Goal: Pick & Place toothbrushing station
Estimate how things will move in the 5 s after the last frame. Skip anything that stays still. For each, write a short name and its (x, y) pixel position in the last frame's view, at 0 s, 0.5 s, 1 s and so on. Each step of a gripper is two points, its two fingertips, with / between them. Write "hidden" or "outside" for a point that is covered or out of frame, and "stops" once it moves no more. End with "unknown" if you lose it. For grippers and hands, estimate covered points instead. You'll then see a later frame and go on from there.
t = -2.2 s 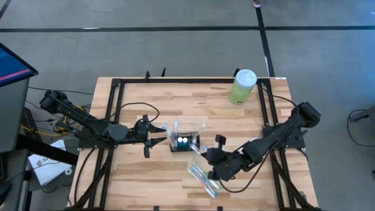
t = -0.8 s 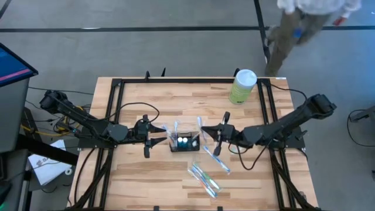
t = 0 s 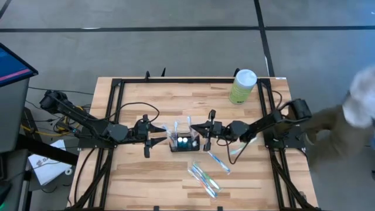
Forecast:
robot's right gripper: (191, 126)/(191, 126) (189, 126)/(189, 126) (192, 129)/(192, 129) (192, 131)/(192, 131) (192, 132)/(192, 132) (191, 132)/(191, 132) (191, 134)/(192, 133) (193, 135)/(195, 128) (201, 132)/(204, 126) (218, 138)/(219, 133) (232, 148)/(233, 143)

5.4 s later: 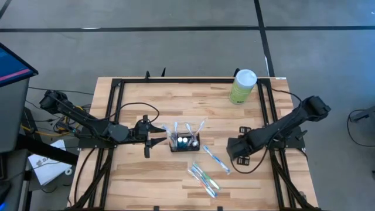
green and white toothbrush: hidden hidden hidden hidden hidden hidden (217, 142) (202, 140) (187, 138) stops
robot's left gripper: (166, 131)/(167, 137) (166, 131)/(167, 137) (166, 131)/(167, 137) (166, 131)/(167, 137) (166, 131)/(167, 137) (166, 131)/(167, 137) (166, 131)/(167, 137) (167, 132)/(167, 139) (169, 133)/(169, 140) (179, 132)/(179, 139) (182, 134)/(181, 141)
robot's right gripper: (239, 150)/(240, 144) (242, 153)/(242, 146) (239, 154)/(238, 147) (237, 151)/(237, 146) (237, 149)/(237, 149) (227, 147)/(227, 147) (212, 148)/(212, 148) (198, 147)/(198, 147) (188, 139)/(188, 139) stops

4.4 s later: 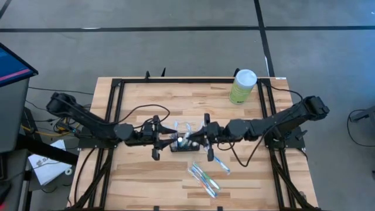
green and white toothbrush: (186, 138) (186, 139) (185, 138) (185, 139) (178, 137) (173, 134) (174, 135) stops
robot's left gripper: (177, 131)/(177, 138) (182, 134)/(181, 141) (189, 133)/(188, 140) (188, 136)/(188, 137) (183, 135)/(183, 135) (175, 133)/(175, 134) (178, 134)/(178, 135) (178, 134)/(178, 135) (177, 133)/(177, 134) (176, 133)/(177, 135) (176, 133)/(177, 137)

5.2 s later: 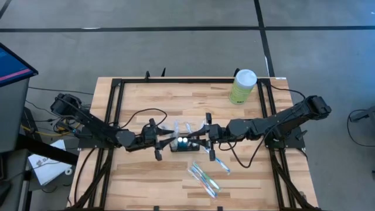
robot's right gripper: (188, 140)/(188, 136) (188, 138)/(188, 135) (191, 114)/(192, 111) (196, 116)/(196, 113) (193, 118)/(193, 115) (194, 114)/(194, 111) (194, 113)/(194, 110) (193, 113)/(193, 110) (191, 114)/(191, 110) (189, 114)/(189, 112) (189, 113)/(189, 113)

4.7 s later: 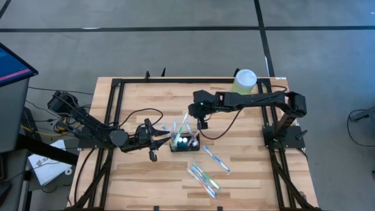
green and white toothbrush: (180, 130) (179, 132) (178, 135) (178, 136) (177, 134) (177, 134) (177, 137) (176, 139) stops
robot's right gripper: (190, 114)/(190, 114) (188, 114)/(188, 114) (185, 123)/(185, 123) (183, 126)/(183, 126) (183, 120)/(183, 120) (182, 122)/(182, 122) (182, 130)/(182, 130) (182, 134)/(182, 134) (178, 136)/(178, 136) (175, 133)/(175, 133) (178, 138)/(175, 129)

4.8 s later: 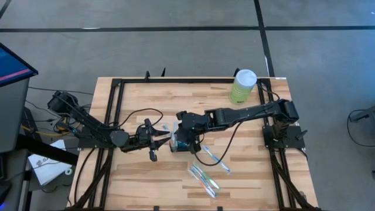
blue and white toothbrush: (217, 159) (217, 159) hidden hidden hidden (217, 159) (217, 159) (217, 159) (217, 158) (218, 157) (217, 151)
robot's right gripper: (177, 139)/(175, 134) (179, 137)/(176, 127) (193, 145)/(191, 137) (207, 159)/(205, 151) (214, 155)/(215, 150) (214, 156)/(215, 152) (213, 156)/(214, 152) (210, 156)/(212, 152) (209, 155)/(210, 152) (211, 154)/(211, 154) (212, 149)/(212, 149)

